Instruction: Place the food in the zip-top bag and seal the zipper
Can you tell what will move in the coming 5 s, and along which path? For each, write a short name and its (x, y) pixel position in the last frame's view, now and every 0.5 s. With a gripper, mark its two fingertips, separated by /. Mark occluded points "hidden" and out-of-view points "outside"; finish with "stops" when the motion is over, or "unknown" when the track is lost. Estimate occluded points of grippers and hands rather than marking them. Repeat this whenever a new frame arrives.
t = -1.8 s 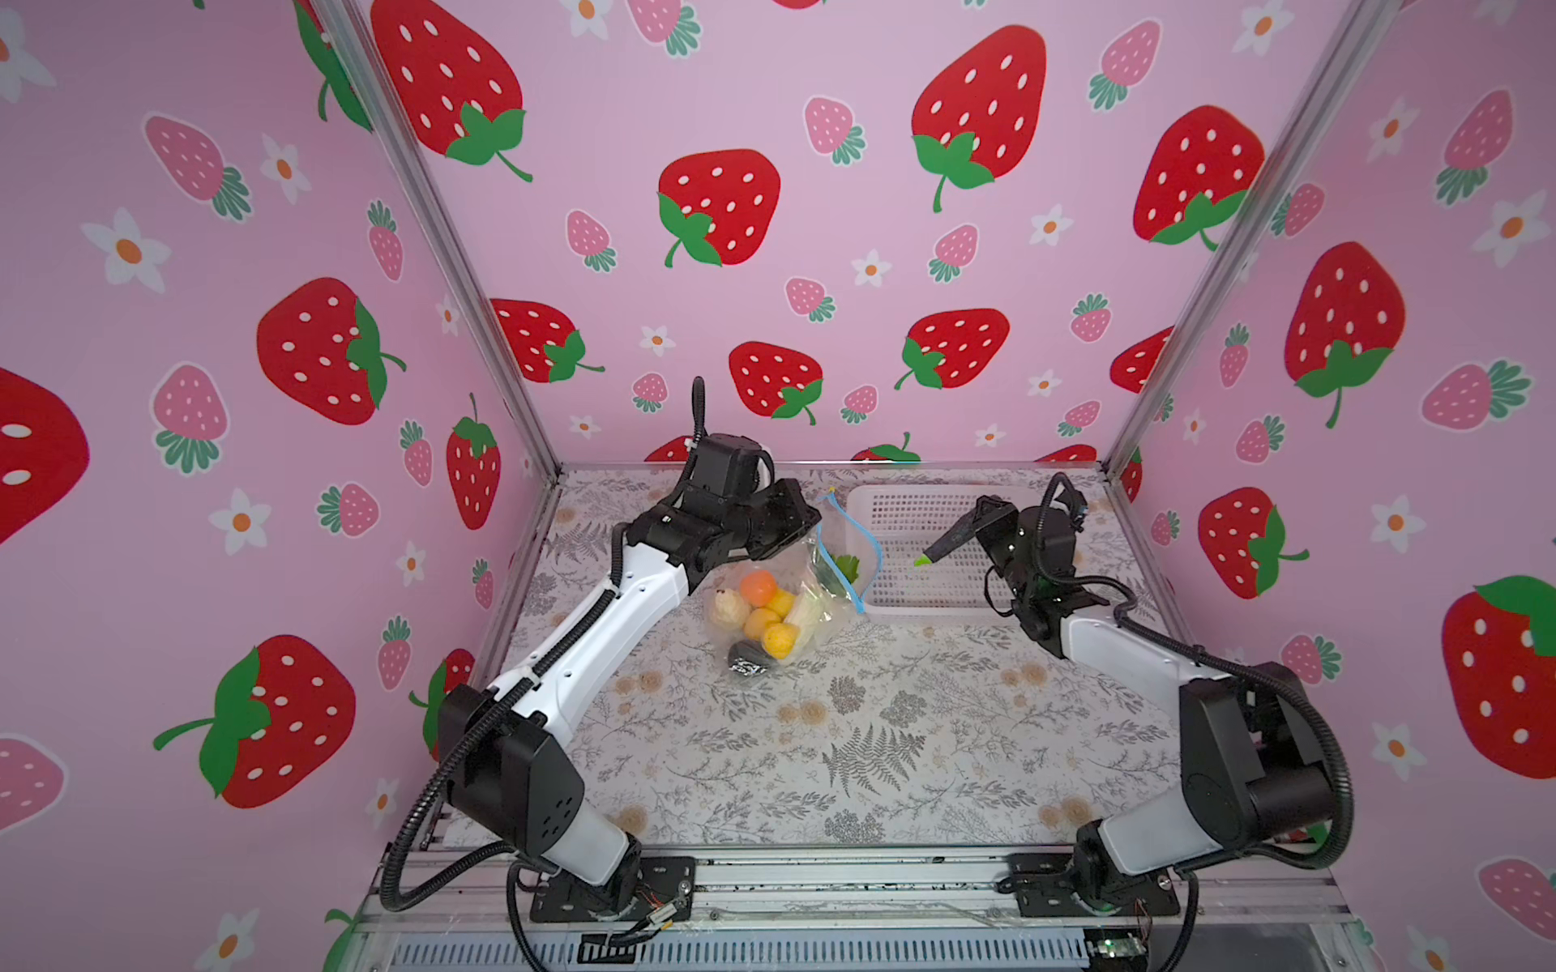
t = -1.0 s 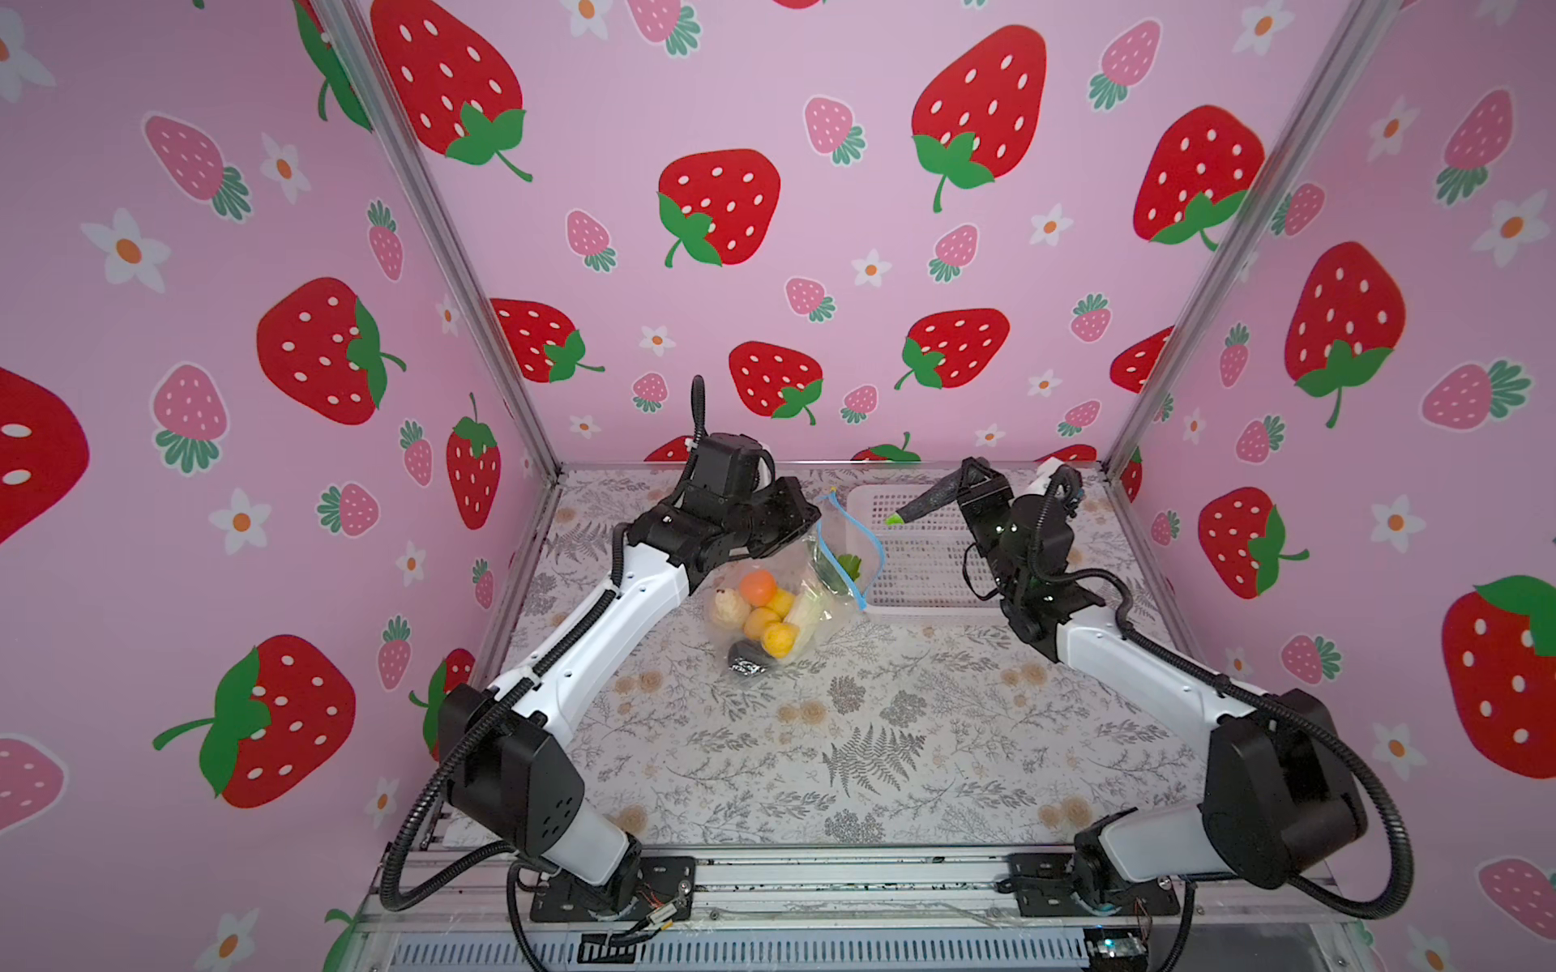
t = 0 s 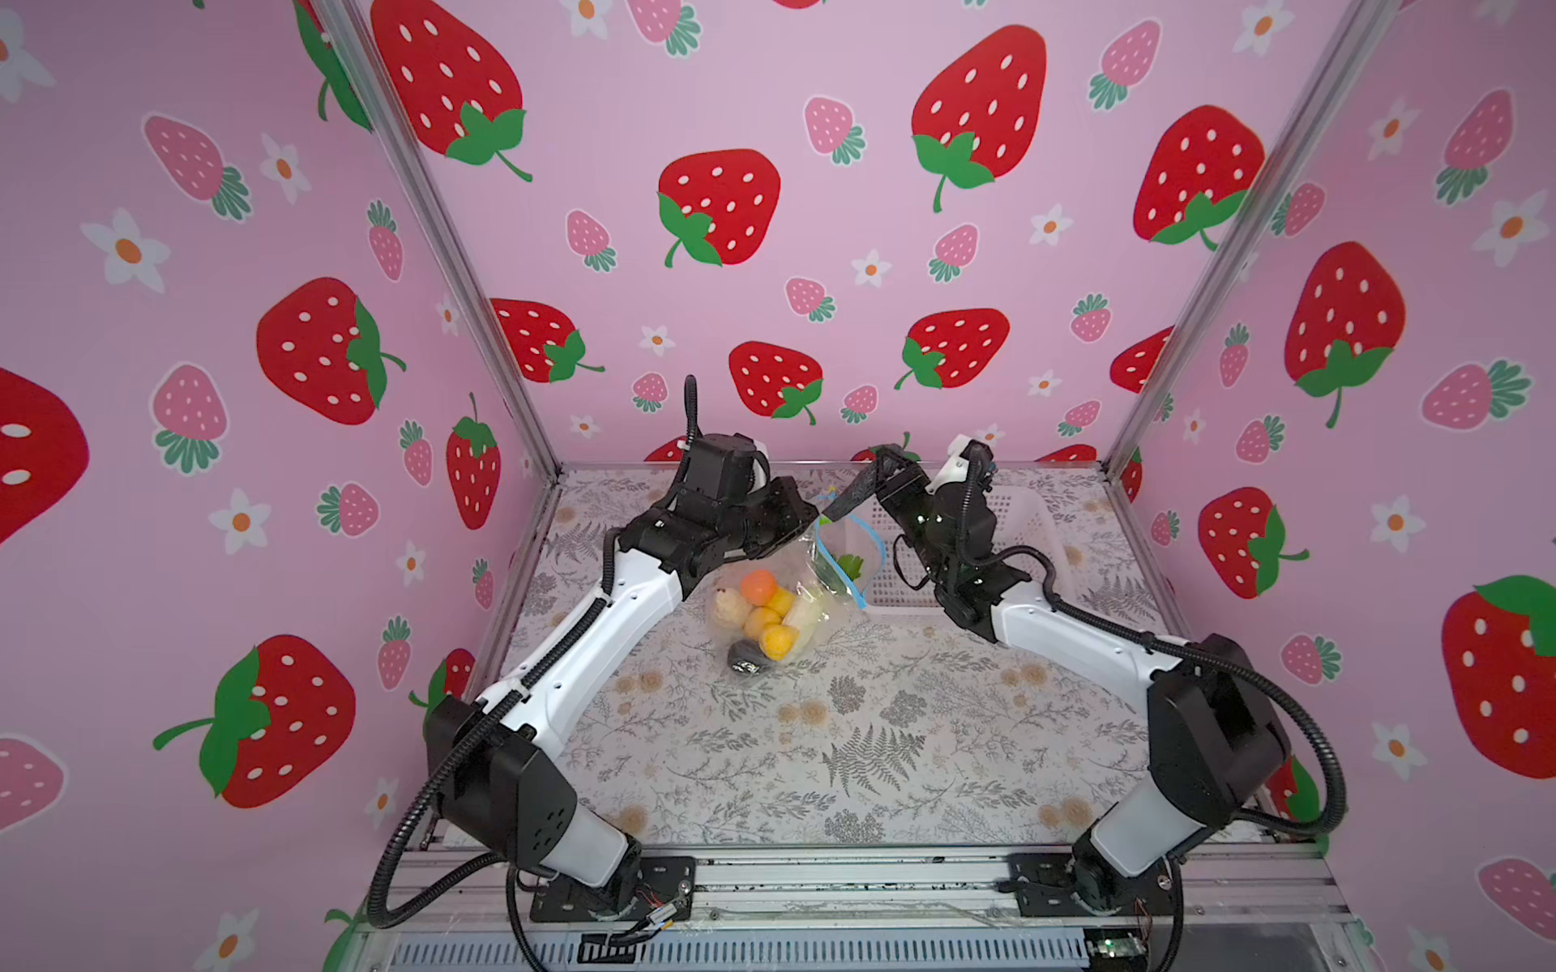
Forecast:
dark purple eggplant: (853, 493) (835, 499) (829, 512) (827, 524) (825, 555) (813, 601) stops
white plastic basket: (956, 547) (956, 547) (956, 547) (956, 547) (956, 547) (956, 547) (956, 547) (956, 547) (956, 545) (953, 533) (947, 516)
robot's right gripper: (882, 450)/(888, 460) (854, 455)/(862, 465) (844, 469)/(852, 478) (836, 475)/(846, 485) (827, 475)/(841, 490) (827, 475)/(842, 489) (862, 466)/(880, 475) (907, 586)/(930, 587) (921, 638)/(946, 637) (940, 605)/(966, 607) (928, 571)/(955, 573)

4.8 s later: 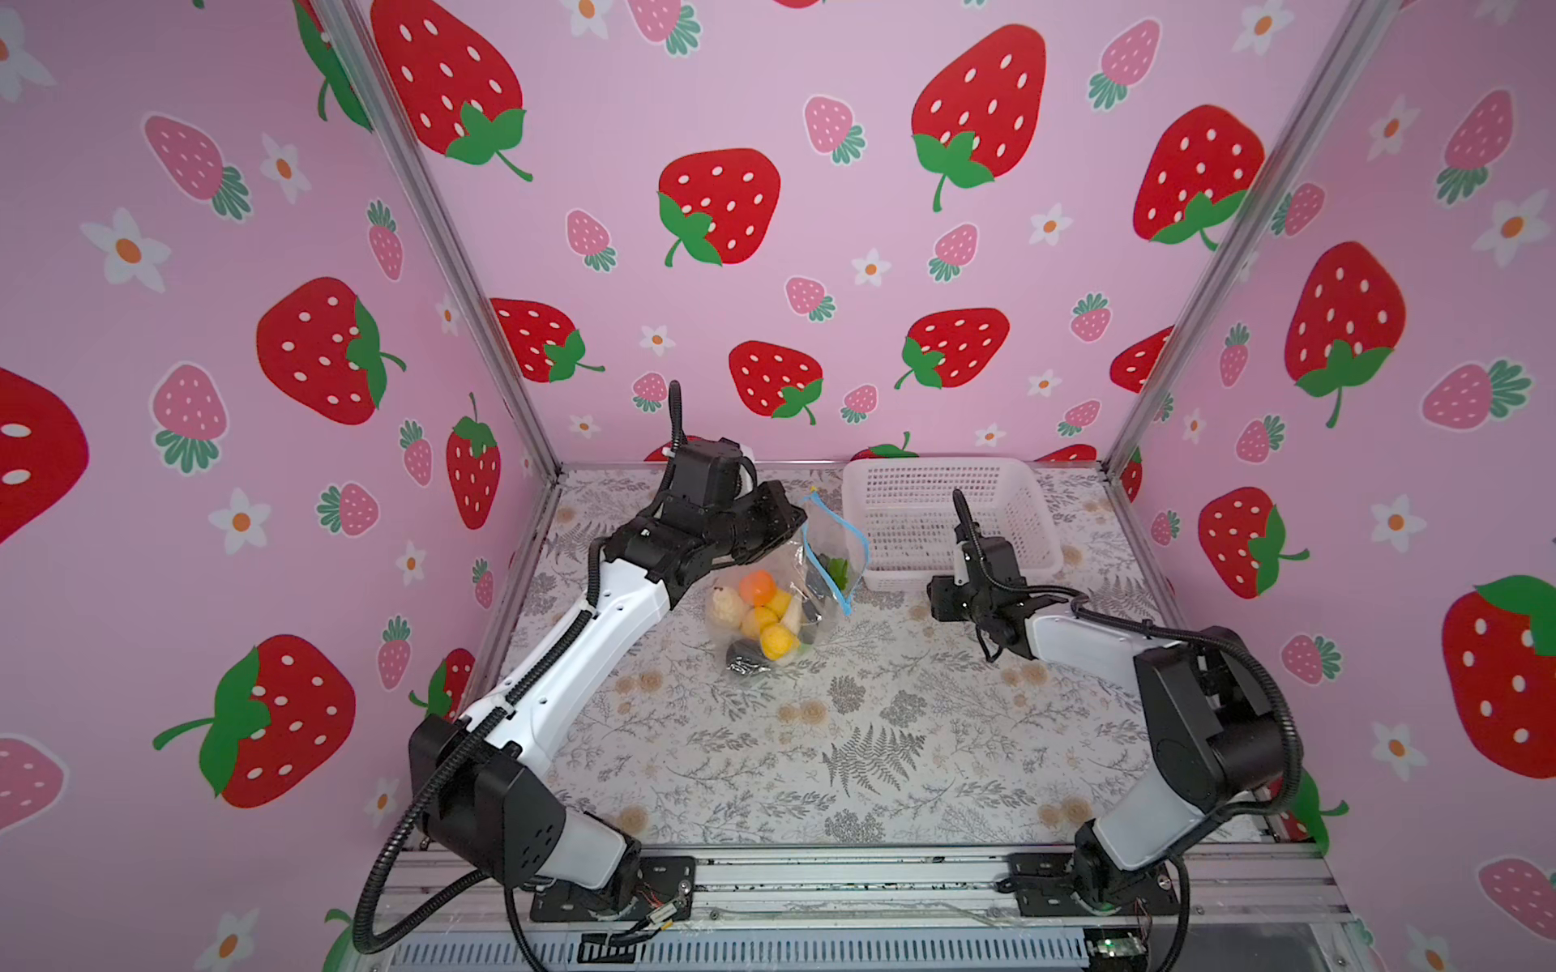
clear zip-top bag with blue zipper: (785, 588) (785, 588) (785, 588) (785, 588) (784, 588) (783, 588) (784, 584) (796, 563) (814, 554) (812, 558) (810, 566)
robot's left gripper: (804, 515)/(804, 514) (805, 516)/(806, 516) (806, 517)/(807, 517) (806, 517)/(807, 517) (806, 517)/(807, 517) (806, 517)/(806, 517) (804, 519)/(805, 519) (790, 512)/(790, 511) (783, 515)/(784, 514) (784, 540)/(785, 540) (780, 540)/(781, 540)
robot's right gripper: (929, 584)/(954, 585) (929, 560)/(955, 563) (917, 553)/(942, 558) (882, 533)/(898, 541) (848, 531)/(865, 537) (852, 542)/(857, 543) (851, 543)/(851, 543) (827, 498)/(827, 498) (829, 479)/(829, 479) (822, 488)/(822, 488) (818, 492)/(837, 481)

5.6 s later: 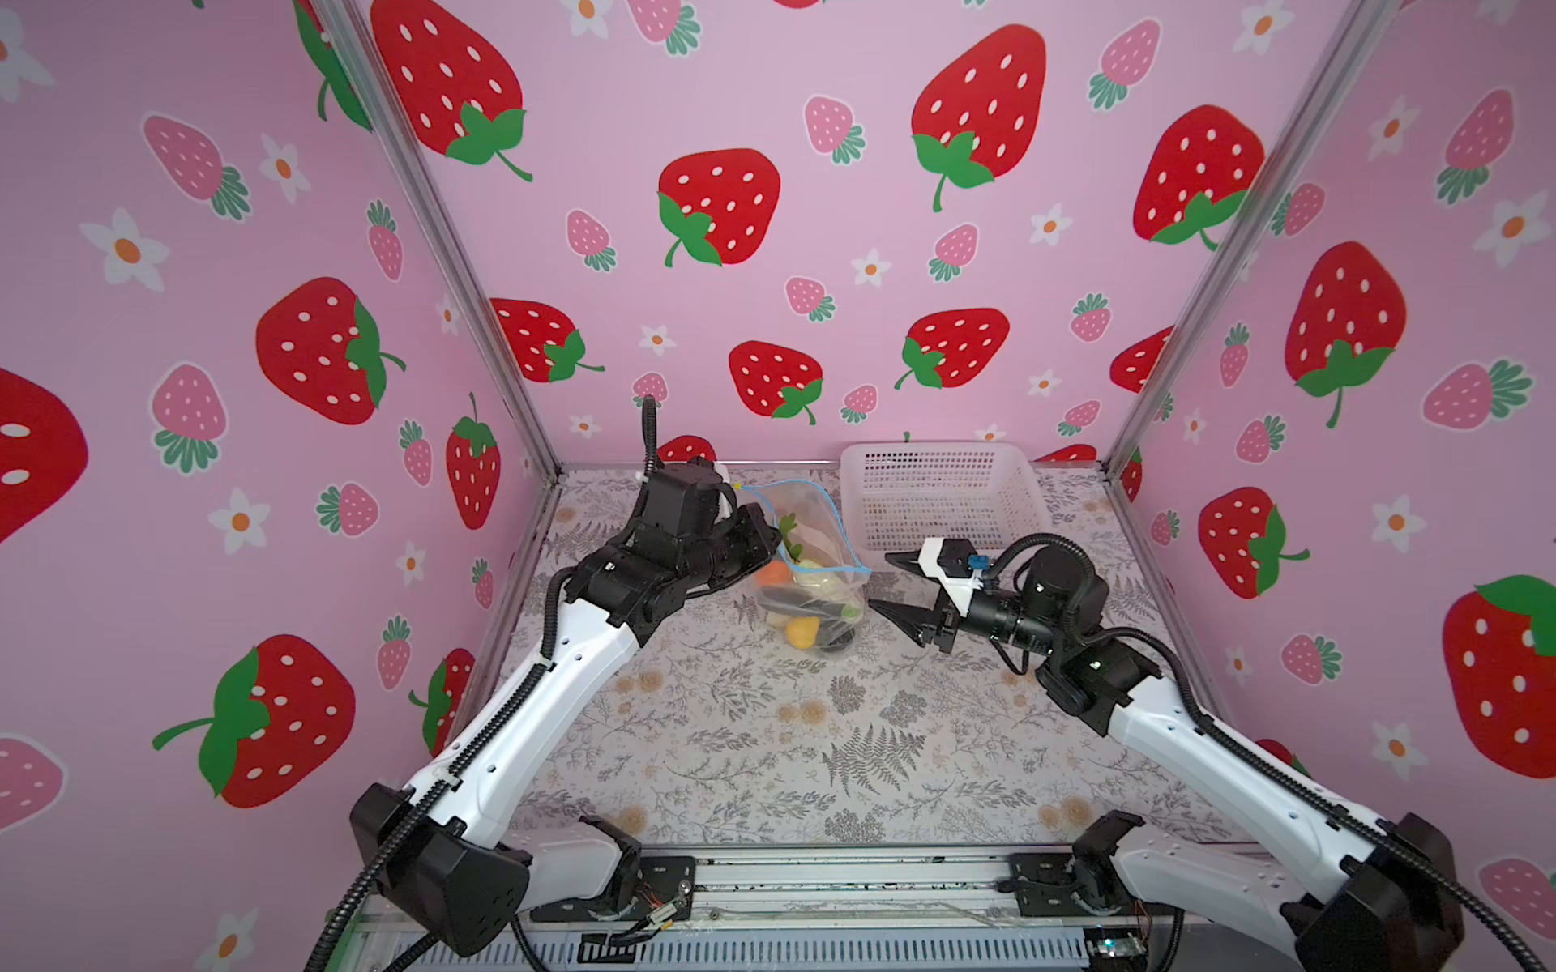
dark purple eggplant: (805, 603) (805, 603) (805, 603) (803, 605) (809, 617) (819, 629) (841, 629) stops
clear zip-top bag with blue zipper: (807, 566) (807, 566) (807, 568) (805, 573) (813, 578) (823, 583) (839, 586) stops
robot's left gripper: (780, 536)/(780, 535) (781, 535)/(782, 535) (780, 535)/(781, 534) (777, 533)/(778, 533) (745, 528)/(771, 518) (711, 530)/(737, 521) (715, 541)/(739, 543) (725, 530)/(746, 541) (748, 493)/(762, 510) (760, 502)/(771, 516) (765, 505)/(769, 510)
robot's right gripper: (868, 602)/(883, 562) (851, 585)/(858, 566) (852, 574)/(853, 572) (851, 577)/(851, 577) (860, 561)/(860, 561) (881, 553)/(881, 553) (905, 539)/(905, 539) (918, 551)/(918, 551) stops

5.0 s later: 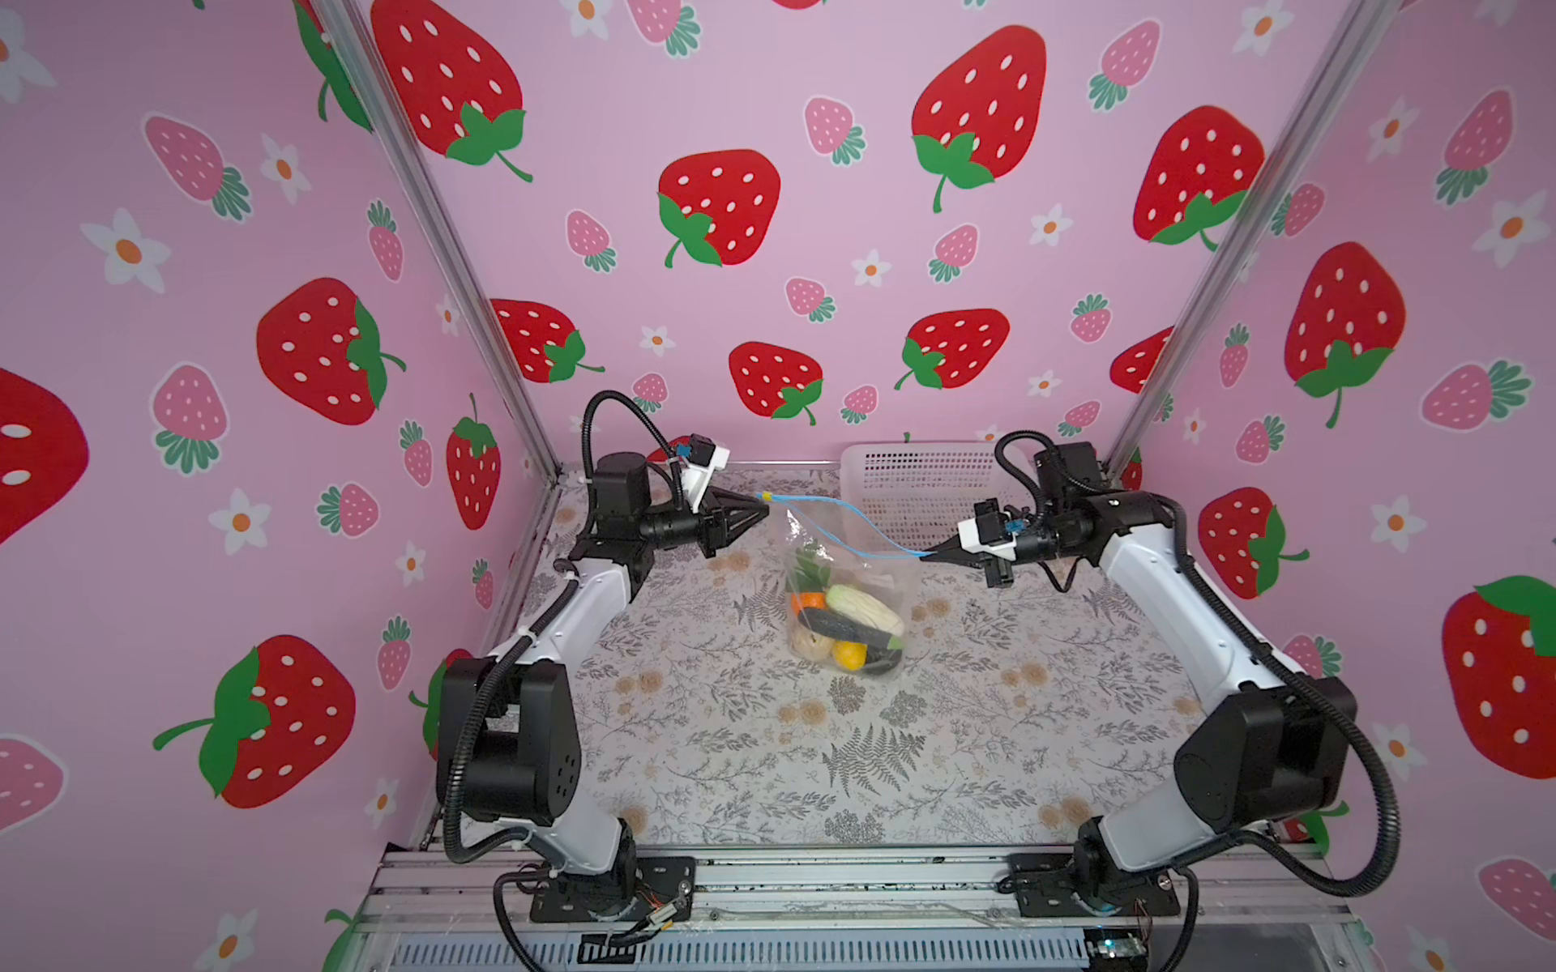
clear zip-top bag with blue zipper: (846, 588) (846, 588) (841, 590) (839, 603) (837, 607) (834, 607) (830, 610) stops
robot's left gripper: (765, 505)/(769, 510) (767, 509)/(767, 510) (750, 522)/(751, 522) (732, 558)/(733, 558) (730, 561)/(730, 561) (736, 563)/(737, 564) (742, 566)/(742, 566) (739, 564)/(740, 565) (740, 564)/(740, 565) (742, 567)/(742, 568) (738, 566)/(749, 577)
robot's right gripper: (920, 557)/(920, 556) (920, 556)/(920, 556) (926, 544)/(926, 544) (925, 538)/(925, 538) (924, 546)/(924, 545) (910, 575)/(907, 532) (833, 571)/(826, 513) (762, 571)/(752, 525) (757, 566)/(752, 545) stops

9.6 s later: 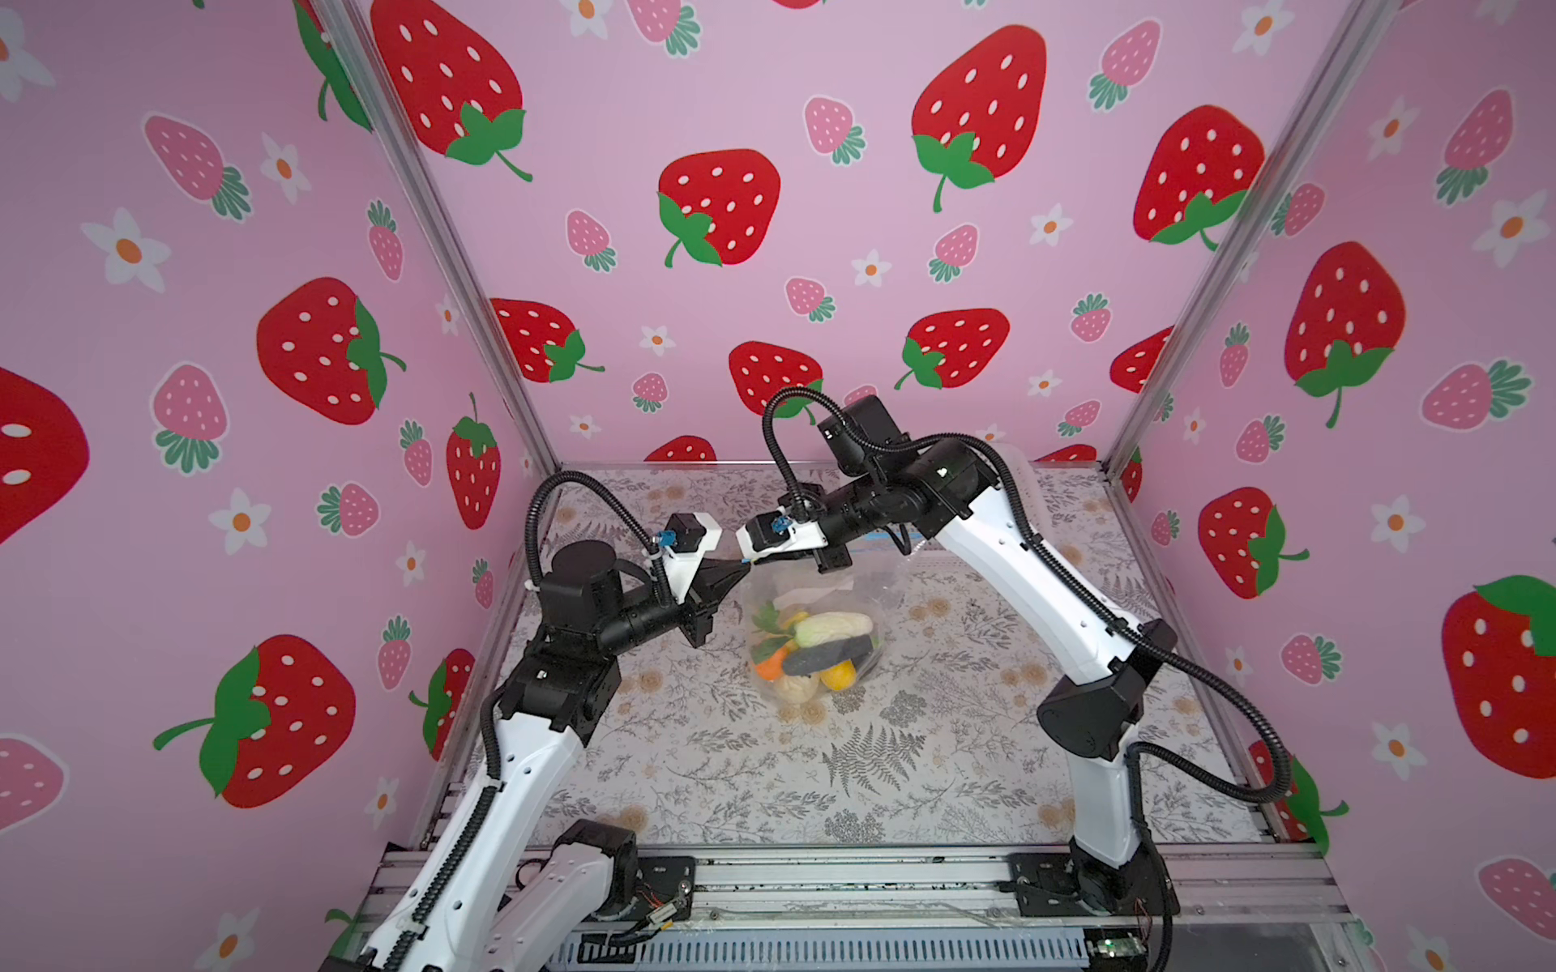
dark purple eggplant: (829, 654) (827, 654) (827, 654) (825, 654) (827, 654) (827, 654) (827, 654) (824, 654) (813, 653) (797, 651) (793, 651)
robot's left gripper: (748, 565)/(748, 566) (744, 564)/(745, 565) (740, 564)/(741, 564) (737, 559)/(746, 567) (746, 552)/(761, 569) (760, 563)/(761, 564) (756, 561)/(756, 562) (749, 559)/(750, 560) (735, 551)/(736, 551) (712, 540)/(713, 541) (699, 536)/(700, 536)
robot's right gripper: (751, 560)/(749, 554) (751, 559)/(750, 554) (754, 556)/(753, 551) (763, 557)/(762, 552) (767, 557)/(766, 553) (767, 557)/(766, 553) (766, 556)/(764, 551) (764, 553)/(763, 549) (771, 551)/(770, 546) (784, 548)/(783, 544) (798, 544)/(798, 540)

